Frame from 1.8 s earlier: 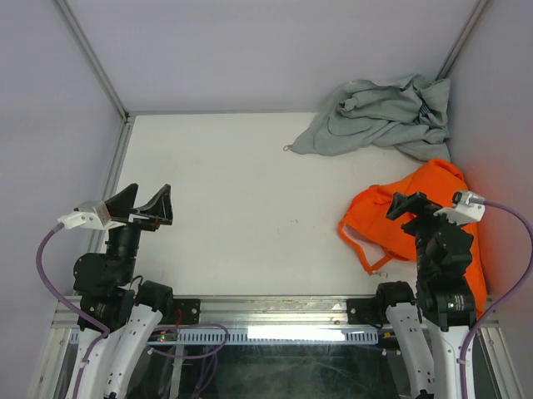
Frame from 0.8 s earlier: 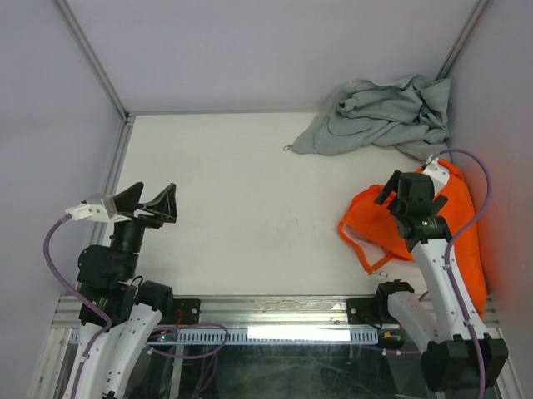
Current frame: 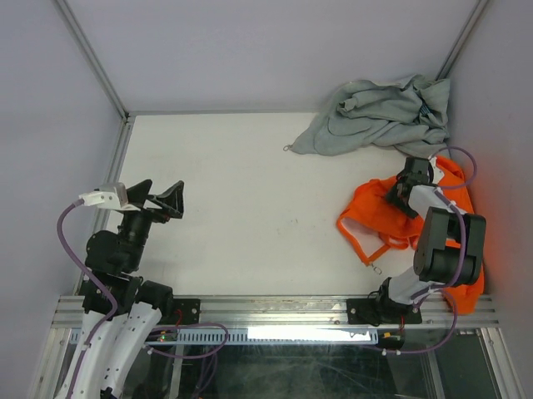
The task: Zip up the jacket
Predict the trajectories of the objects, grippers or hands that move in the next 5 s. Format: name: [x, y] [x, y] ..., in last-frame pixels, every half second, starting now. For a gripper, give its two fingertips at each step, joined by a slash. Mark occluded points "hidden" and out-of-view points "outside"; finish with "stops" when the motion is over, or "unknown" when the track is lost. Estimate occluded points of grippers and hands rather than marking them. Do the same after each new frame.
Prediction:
orange zip-up jacket: [423, 222] [340, 196] [263, 172] [263, 183] [270, 190] [271, 190] [280, 175] [282, 177] [287, 176] [277, 180] [267, 184]
robot's left gripper: [151, 179]/[181, 180] [155, 178]/[185, 179] [155, 178]/[185, 179] [170, 177]/[199, 179] [202, 193]/[222, 185] [211, 200]/[227, 188] [218, 201]/[233, 188] [240, 195]/[251, 185] [254, 182]/[254, 182] [224, 119]/[225, 119] [207, 150]/[219, 149]
robot's right gripper: [392, 202]/[405, 212] [347, 199]/[352, 200] [260, 154]/[264, 153] [298, 196]/[317, 197] [271, 201]/[299, 190] [266, 216]/[283, 206] [323, 172]/[323, 172] [328, 181]/[328, 181] [330, 182]/[330, 182] [336, 182]/[336, 182] [336, 208]/[351, 211]

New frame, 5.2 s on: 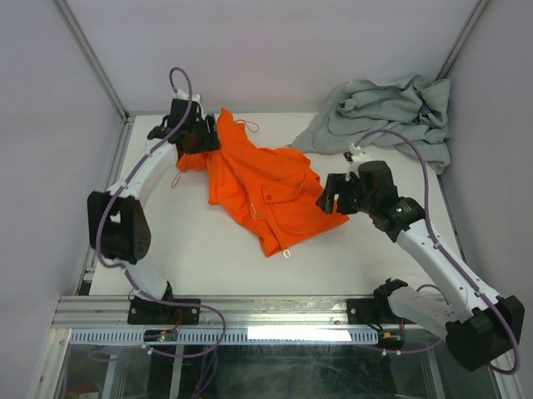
orange zip-up jacket: [264, 185] [264, 185] [265, 184] [272, 184] [274, 185] [273, 186] [272, 189] [274, 193] [272, 193] [268, 196] [268, 196]
robot's left gripper: [205, 149]/[221, 146] [200, 199]/[221, 189] [216, 199]/[220, 197] [206, 170]/[207, 169] [200, 174]/[220, 171] [244, 217]/[261, 214] [207, 232]/[219, 224] [227, 212]/[241, 207] [251, 217]/[271, 214] [225, 229]/[241, 228] [223, 220]/[246, 218]
robot's right gripper: [318, 202]/[336, 201] [262, 182]/[285, 166] [273, 159]/[281, 155] [351, 159]/[355, 159] [325, 171]/[345, 170] [294, 215]/[312, 213] [328, 215]/[347, 223] [308, 209]/[327, 211] [297, 210]/[315, 211] [300, 215]/[319, 216] [287, 210]/[307, 208]

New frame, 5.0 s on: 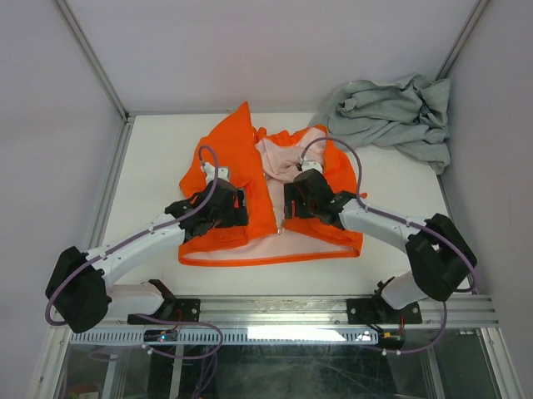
robot's left gripper: [224, 218]/[247, 216] [244, 213]/[266, 212] [259, 210]/[278, 210] [286, 213]/[301, 213] [299, 214]/[304, 213] [301, 212]/[301, 212] [297, 208]/[297, 208] [297, 206]/[297, 206] [285, 204]/[292, 203] [286, 214]/[297, 222] [293, 217]/[300, 228]
robot's right gripper: [286, 210]/[307, 208] [293, 218]/[308, 216] [304, 220]/[306, 219] [299, 225]/[299, 225] [296, 225]/[296, 225] [293, 227]/[301, 224] [288, 226]/[300, 224] [291, 228]/[296, 228] [298, 223]/[298, 223] stops

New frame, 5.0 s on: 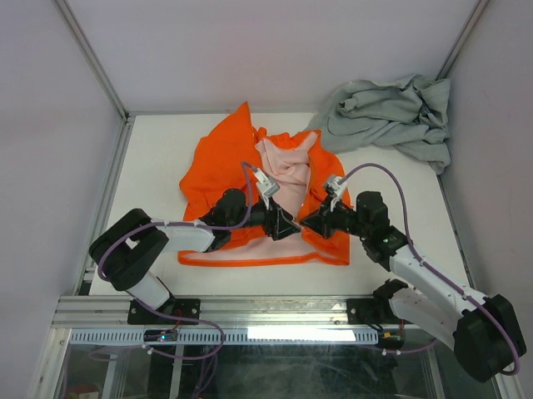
robot's left gripper: [293, 217]/[300, 228] [297, 225]/[297, 226] [297, 233]/[297, 233] [275, 220]/[283, 223] [258, 222]/[275, 221] [255, 226]/[271, 226] [260, 226]/[263, 226] [250, 225]/[254, 224] [249, 224]/[249, 224] [262, 213]/[262, 213] [265, 199]/[266, 199]

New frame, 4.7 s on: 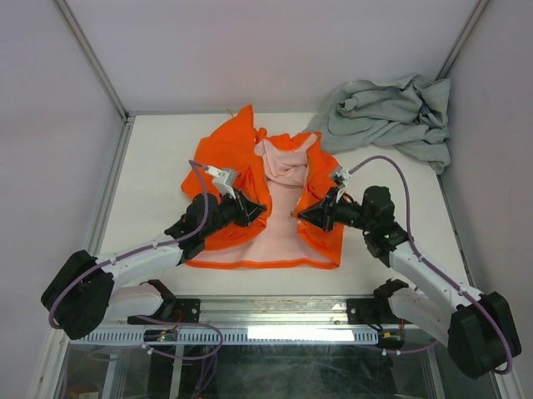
robot's left gripper: [265, 206]/[266, 206] [269, 197]/[269, 197] [272, 194]/[272, 194] [273, 195]/[273, 195] [272, 195]/[272, 195] [272, 195]/[273, 195] [272, 196]/[272, 197] [271, 198]/[272, 198] [271, 200]/[271, 201] [271, 206]/[271, 207] [270, 210]/[270, 210]
robot's right gripper: [298, 214]/[298, 214] [290, 212]/[290, 212] [284, 212]/[284, 212] [284, 212]/[284, 212] [284, 213]/[284, 213] [283, 213]/[283, 213] [283, 211]/[283, 211] stops

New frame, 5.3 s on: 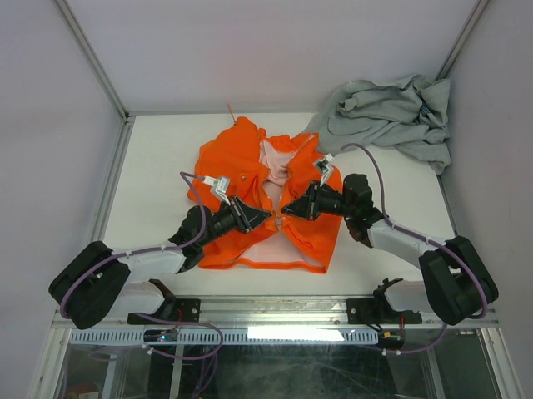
robot's right gripper: [282, 208]/[282, 208] [279, 208]/[279, 208] [280, 205]/[280, 205] [282, 197]/[287, 193] [275, 228]/[281, 219] [274, 236]/[283, 225] [275, 228]/[282, 220] [279, 226]/[280, 225] [274, 228]/[281, 220] stops

